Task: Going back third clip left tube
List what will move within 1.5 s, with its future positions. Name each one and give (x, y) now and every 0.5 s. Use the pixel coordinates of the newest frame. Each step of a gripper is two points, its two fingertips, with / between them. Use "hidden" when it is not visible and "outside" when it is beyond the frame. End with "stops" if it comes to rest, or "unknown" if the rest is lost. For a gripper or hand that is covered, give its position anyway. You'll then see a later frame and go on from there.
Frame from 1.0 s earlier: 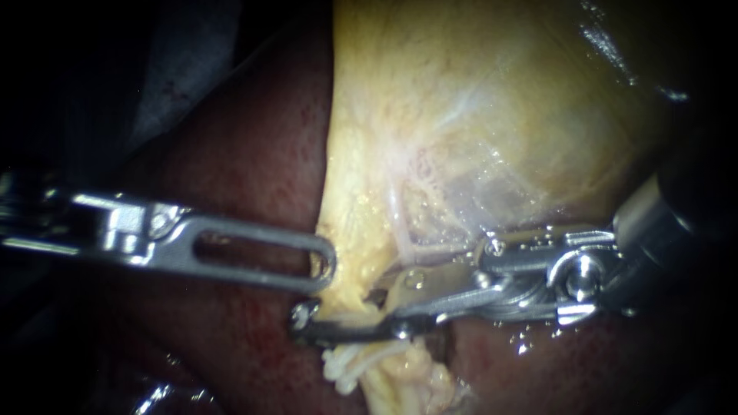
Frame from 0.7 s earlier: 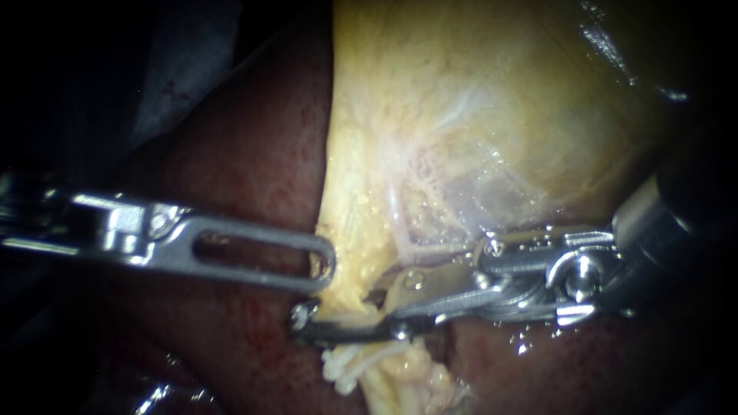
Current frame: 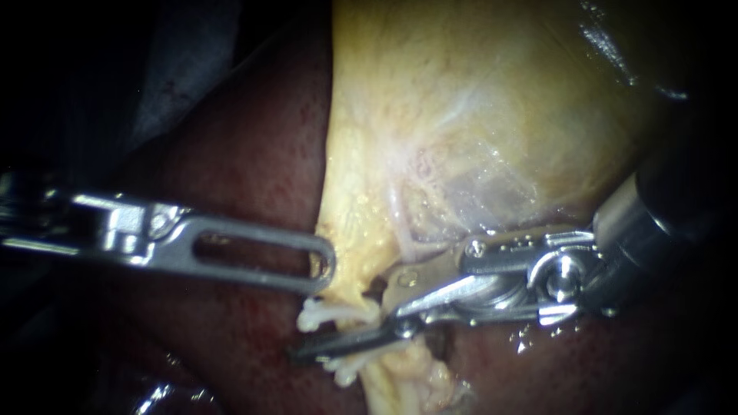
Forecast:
white surgical clip: (339, 312) (339, 315) (336, 312) (357, 313)
yellowish tube (cystic duct): (355, 311) (354, 312) (351, 311) (371, 312)
left gripper: (334, 264)/(330, 258) (332, 263)/(327, 257) (327, 257)/(324, 251) (353, 260)/(349, 254)
right gripper: (291, 353)/(322, 292) (349, 356)/(371, 287) (488, 299)/(481, 226) (515, 277)/(507, 205)

